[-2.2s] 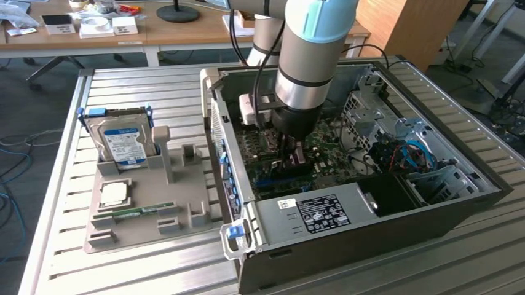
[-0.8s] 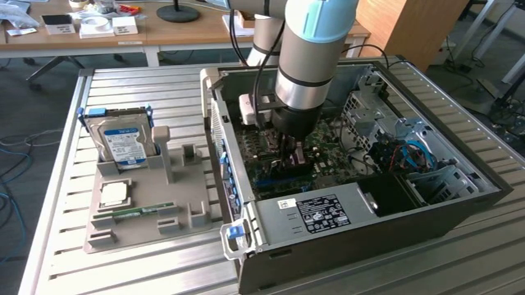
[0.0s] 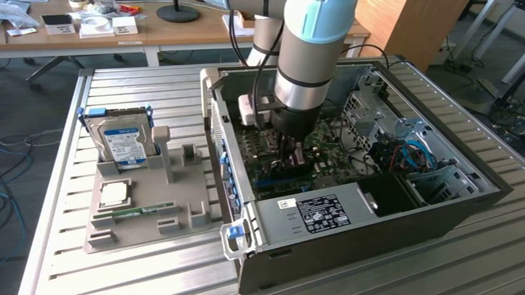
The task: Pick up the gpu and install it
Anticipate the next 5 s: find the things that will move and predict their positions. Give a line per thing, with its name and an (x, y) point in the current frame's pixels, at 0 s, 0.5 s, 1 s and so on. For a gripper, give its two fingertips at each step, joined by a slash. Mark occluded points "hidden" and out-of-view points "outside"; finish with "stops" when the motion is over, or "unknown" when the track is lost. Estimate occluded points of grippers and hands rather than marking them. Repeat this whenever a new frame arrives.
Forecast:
gripper: (281, 162)/(283, 169) (280, 163)/(283, 170) (280, 163)/(282, 170) (280, 163)/(282, 171) (279, 164)/(282, 171) (279, 164)/(282, 171) (279, 164)/(282, 171) (279, 161)/(282, 174) (277, 156)/(284, 177) (277, 154)/(285, 178) (278, 151)/(285, 176)

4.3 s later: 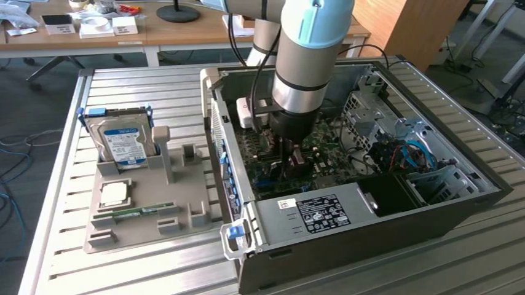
gripper: (277, 154)/(285, 178) (277, 153)/(285, 177) (278, 149)/(286, 174) (279, 146)/(287, 170) (279, 144)/(287, 168) (279, 143)/(288, 167) (279, 139)/(289, 164) stops

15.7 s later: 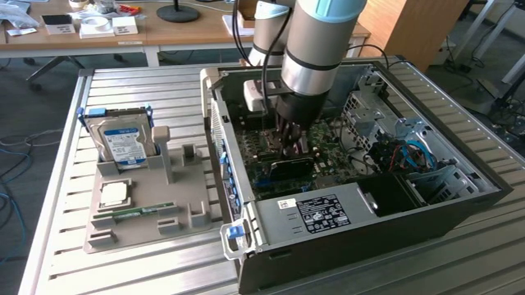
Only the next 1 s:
gripper: (283, 157)/(283, 157) (285, 151)/(285, 151) (286, 146)/(286, 146)

